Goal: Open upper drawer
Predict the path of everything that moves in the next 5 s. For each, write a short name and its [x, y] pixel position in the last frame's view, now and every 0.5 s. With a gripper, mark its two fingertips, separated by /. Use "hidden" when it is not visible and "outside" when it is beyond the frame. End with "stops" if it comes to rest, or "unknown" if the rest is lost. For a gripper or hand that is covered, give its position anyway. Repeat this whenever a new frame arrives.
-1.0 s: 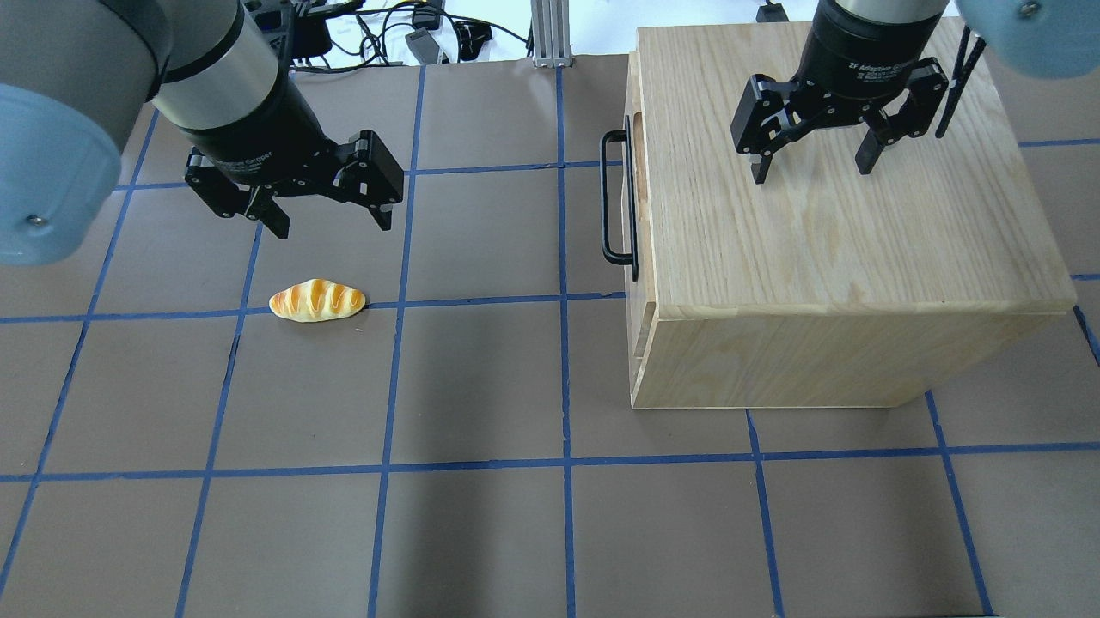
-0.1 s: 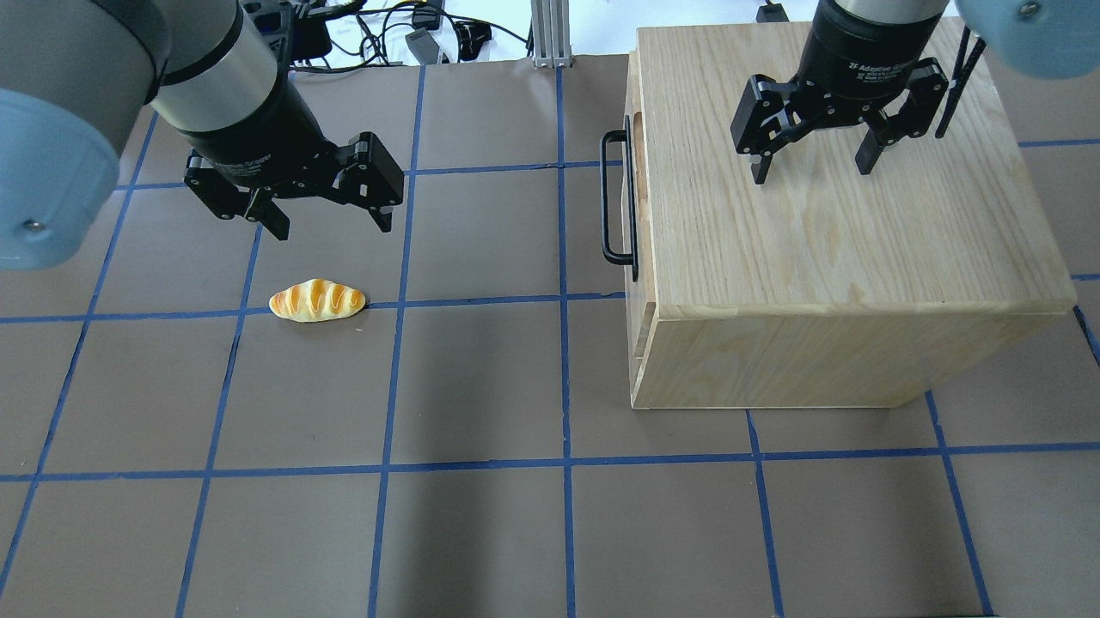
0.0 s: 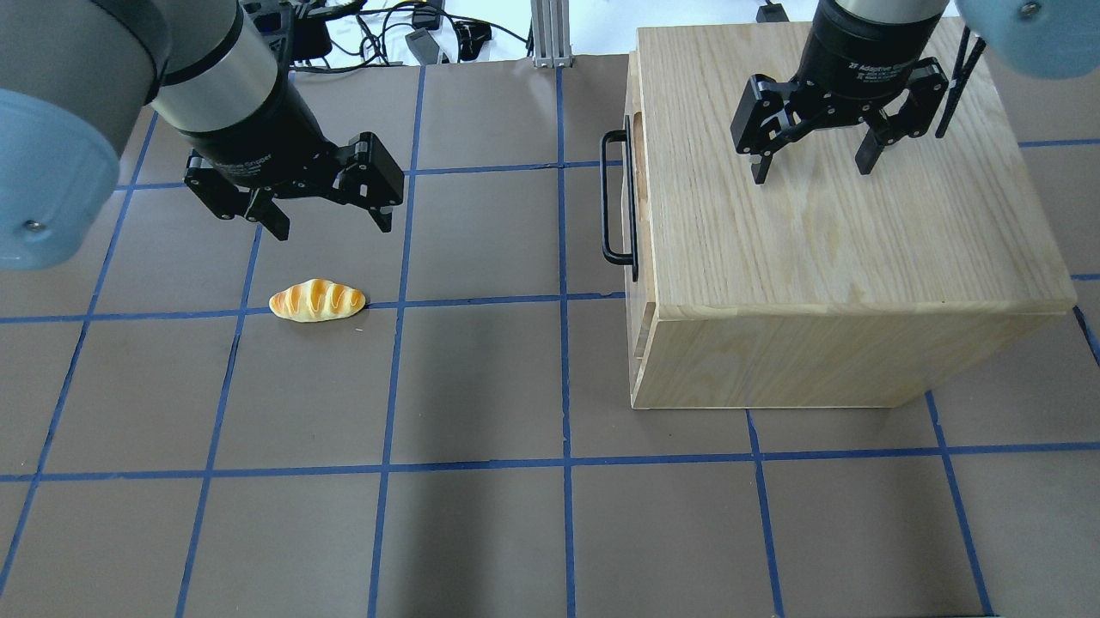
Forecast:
wooden drawer with black handle: [756, 203] [756, 203] [756, 203] [756, 203] [756, 203] [734, 203] [709, 203] [686, 203] [669, 203] [653, 204] [648, 204]
left gripper: [282, 237]/[385, 230] [291, 237]/[393, 230] [369, 237]/[462, 231] [490, 223]/[576, 215] [520, 217]/[603, 207] [504, 213]/[585, 204] [484, 210]/[563, 202] [464, 208]/[541, 201] [445, 209]/[522, 200] [426, 211]/[504, 199] [426, 211]/[502, 200]

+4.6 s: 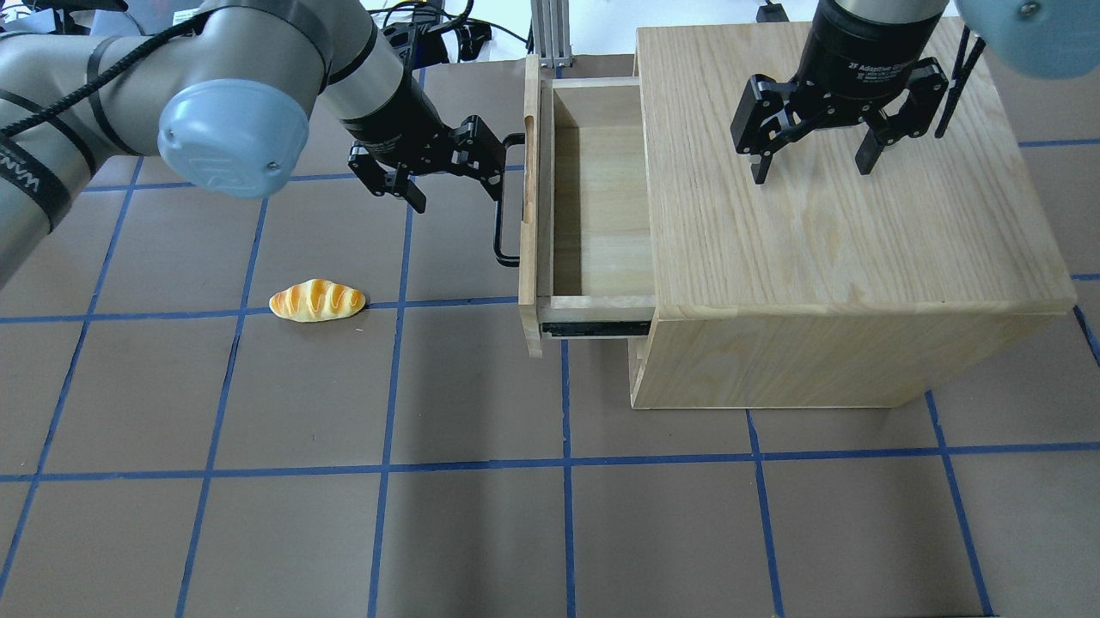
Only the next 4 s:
wooden drawer with black handle: [648, 204] [648, 204] [635, 204] [600, 204] [572, 205] [553, 205] [540, 206] stops
left gripper: [421, 211]/[498, 199] [428, 211]/[504, 200] [420, 210]/[494, 200] [384, 207]/[459, 196] [344, 203]/[422, 192] [298, 198]/[382, 188] [257, 194]/[346, 186] [227, 196]/[324, 189] [208, 197]/[309, 191]

